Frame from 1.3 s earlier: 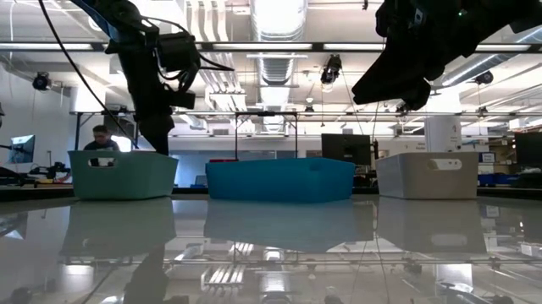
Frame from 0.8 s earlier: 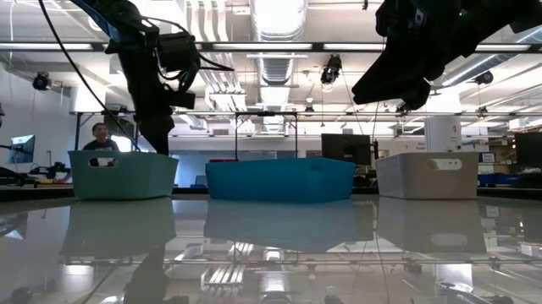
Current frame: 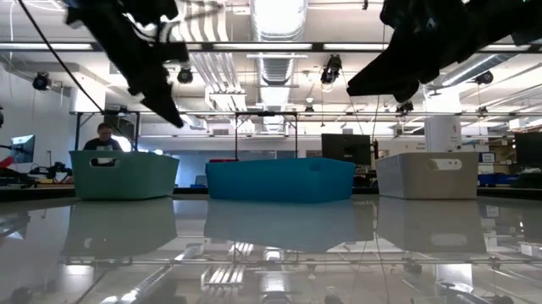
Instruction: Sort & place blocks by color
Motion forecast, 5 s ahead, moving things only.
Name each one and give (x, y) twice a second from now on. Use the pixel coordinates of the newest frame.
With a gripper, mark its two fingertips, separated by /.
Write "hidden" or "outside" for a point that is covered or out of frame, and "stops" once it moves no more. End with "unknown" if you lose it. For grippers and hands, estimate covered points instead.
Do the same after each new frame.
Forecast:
robot's left gripper: (177, 125)/(180, 128) (170, 108)/(162, 106) (145, 106)/(145, 106) (144, 93)/(144, 92) (144, 105)/(144, 105) (144, 122)/(143, 122) (141, 144)/(140, 144) (135, 169)/(134, 169) (130, 181)/(129, 181) stops
robot's right gripper: (348, 87)/(347, 92) (357, 103)/(355, 107) (393, 87)/(391, 89) (407, 86)/(405, 88) (413, 66)/(412, 67) (419, 68)/(418, 69) (420, 77)/(419, 78) (421, 84)/(419, 86) stops

